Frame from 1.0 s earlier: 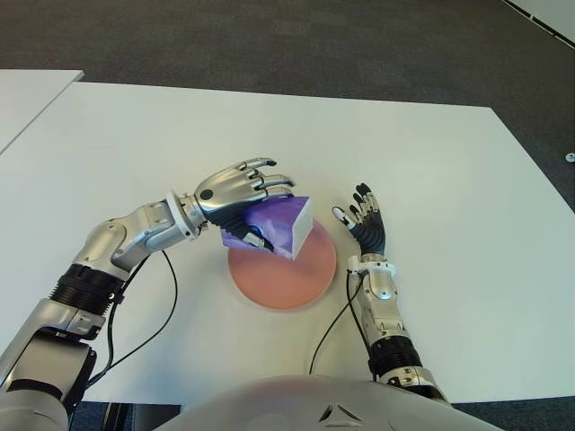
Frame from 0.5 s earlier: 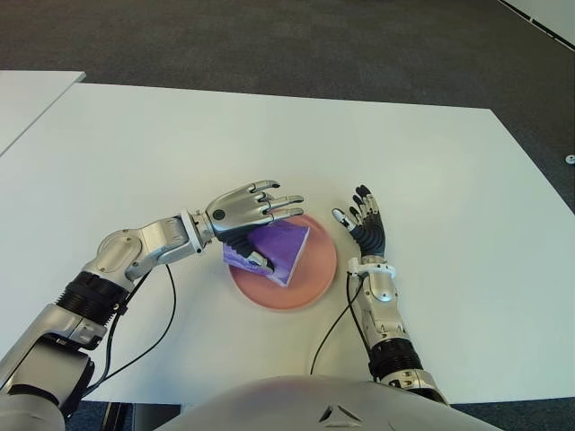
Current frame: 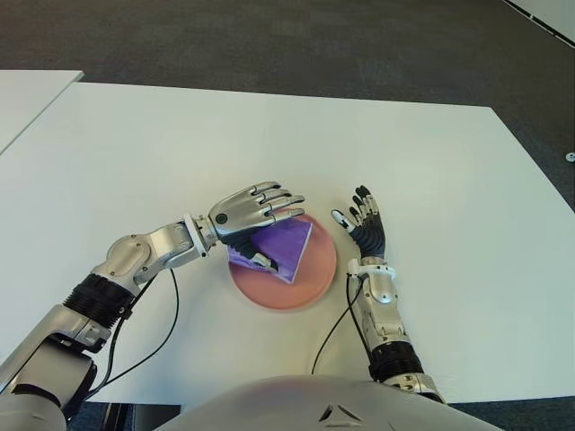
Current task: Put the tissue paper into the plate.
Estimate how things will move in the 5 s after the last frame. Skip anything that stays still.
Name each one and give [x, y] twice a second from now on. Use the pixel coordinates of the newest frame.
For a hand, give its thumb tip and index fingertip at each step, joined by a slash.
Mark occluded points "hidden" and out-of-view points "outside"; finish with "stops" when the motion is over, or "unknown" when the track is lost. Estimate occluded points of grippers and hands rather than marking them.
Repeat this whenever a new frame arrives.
left robot hand: [276, 268]/[304, 212] [278, 266]/[304, 207] [277, 256]/[302, 193] [274, 243]/[298, 178] [263, 219]/[277, 143] [244, 201]/[247, 125] [240, 200]/[230, 158] [244, 206]/[232, 178] [243, 208]/[231, 185] [234, 205]/[217, 183] [222, 202]/[202, 183]

